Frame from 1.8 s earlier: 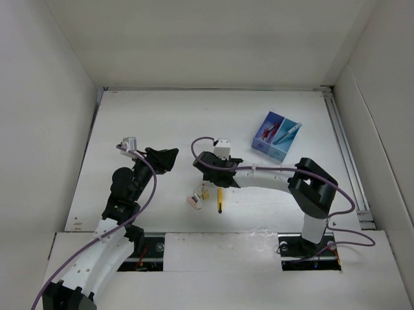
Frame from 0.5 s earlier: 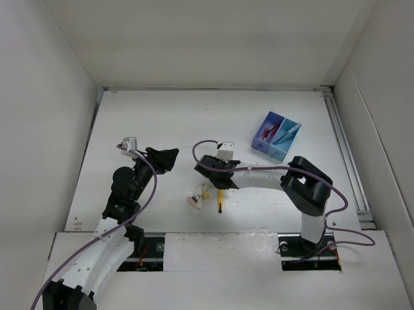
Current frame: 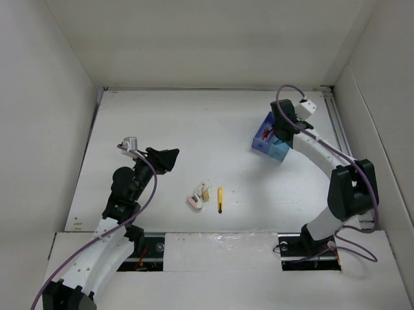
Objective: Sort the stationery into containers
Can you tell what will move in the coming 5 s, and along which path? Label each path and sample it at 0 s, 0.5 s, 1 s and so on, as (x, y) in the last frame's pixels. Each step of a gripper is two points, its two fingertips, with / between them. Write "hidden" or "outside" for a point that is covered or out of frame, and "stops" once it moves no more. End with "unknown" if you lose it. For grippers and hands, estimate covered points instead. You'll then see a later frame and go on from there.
yellow utility knife: (220, 200) (220, 200) (220, 200) (220, 200) (220, 200) (220, 200) (220, 200) (220, 200) (226, 193) (253, 161) (282, 132)
right gripper: (276, 131)/(279, 135) (279, 128)/(283, 133) (278, 127)/(284, 132) (270, 127)/(278, 134) (233, 154)/(244, 159) (217, 176)/(228, 179) (215, 188)/(227, 192) (216, 197)/(226, 199) (224, 192)/(230, 193) (251, 160)/(256, 162) (281, 130)/(285, 134)

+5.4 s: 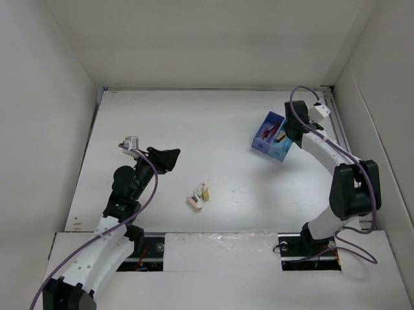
small yellow eraser: (205, 194) (205, 194) (205, 194) (205, 194) (205, 194) (205, 195) (205, 195) (205, 195) (206, 198) (208, 200) (211, 202)
small white staple box: (201, 190) (201, 190) (201, 190) (201, 190) (201, 190) (200, 190) (200, 191) (200, 191) (201, 194) (202, 197) (205, 201)
right gripper: (285, 130)/(289, 134) (285, 130)/(289, 134) (285, 127)/(289, 131) (286, 124)/(290, 128) (280, 122)/(288, 129) (257, 139)/(266, 146) (227, 165)/(237, 169) (200, 188)/(211, 190) (199, 193)/(210, 195) (199, 198)/(211, 200) (201, 203)/(213, 205)

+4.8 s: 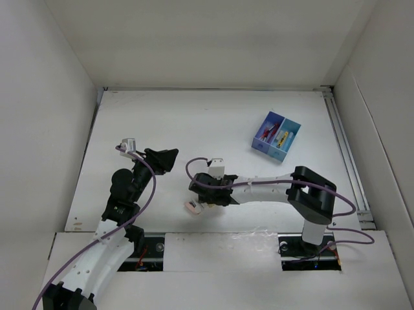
small yellow eraser: (211, 202) hidden hidden hidden hidden hidden hidden hidden hidden hidden (286, 134)
right gripper: (200, 201)/(213, 203) (202, 207)/(213, 208) (199, 208)/(211, 210) (202, 207)/(212, 209) (207, 208)/(215, 210) (207, 217)/(216, 218) (207, 218)/(215, 220) (222, 203)/(229, 206) (263, 153)/(268, 157) (285, 131)/(289, 136) (283, 127)/(289, 133)

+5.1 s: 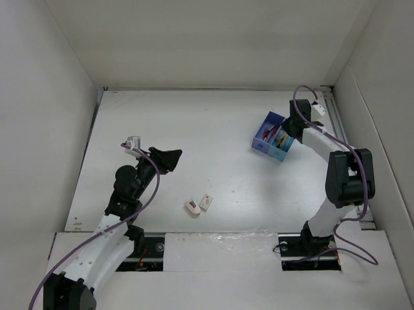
right gripper: (283, 126)/(289, 132) (281, 119)/(290, 129) (269, 129)/(279, 139) (228, 174)/(239, 177) (204, 199)/(215, 199) (200, 205)/(212, 204) (200, 208)/(211, 207) (201, 210)/(212, 209) (201, 216)/(213, 214) (199, 222)/(210, 219) (197, 218)/(207, 216)

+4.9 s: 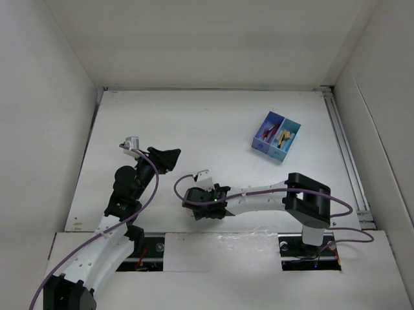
left gripper: (180, 149)/(179, 152) (180, 149)/(179, 152) (180, 149)/(179, 152) (182, 150)/(180, 153) (182, 150)/(181, 154) (182, 150)/(181, 154) (182, 150)/(181, 154) (181, 150)/(180, 153) (177, 149)/(176, 152) (162, 149)/(162, 152) (164, 150)/(164, 154)
right gripper: (197, 219)/(207, 216) (201, 214)/(210, 215) (210, 200)/(219, 202) (266, 133)/(273, 139) (283, 127)/(289, 132) (281, 125)/(289, 131) (274, 128)/(284, 134) (218, 160)/(230, 163) (184, 210)/(199, 208) (180, 214)/(196, 213) (184, 211)/(195, 213)

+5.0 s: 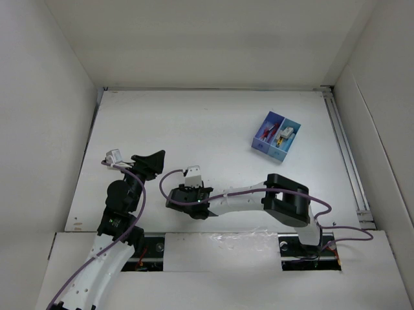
pink mini stapler: hidden (213, 191) (248, 153) (272, 136) (281, 130) stops
left gripper: (164, 150)/(164, 154) (166, 150)/(166, 154) (174, 152)/(173, 156) (176, 152)/(175, 155) (175, 151)/(175, 154) (175, 151)/(175, 154) (176, 152)/(175, 155) (179, 151)/(178, 154) (182, 150)/(181, 153) (186, 150)/(185, 153) (187, 150)/(186, 153)
right gripper: (184, 211)/(195, 212) (203, 193)/(213, 196) (244, 148)/(253, 154) (270, 130)/(278, 137) (280, 125)/(287, 131) (281, 118)/(290, 130) (280, 112)/(289, 126) (241, 139)/(252, 146) (232, 143)/(235, 160) (251, 145)/(261, 154) (247, 145)/(257, 154)

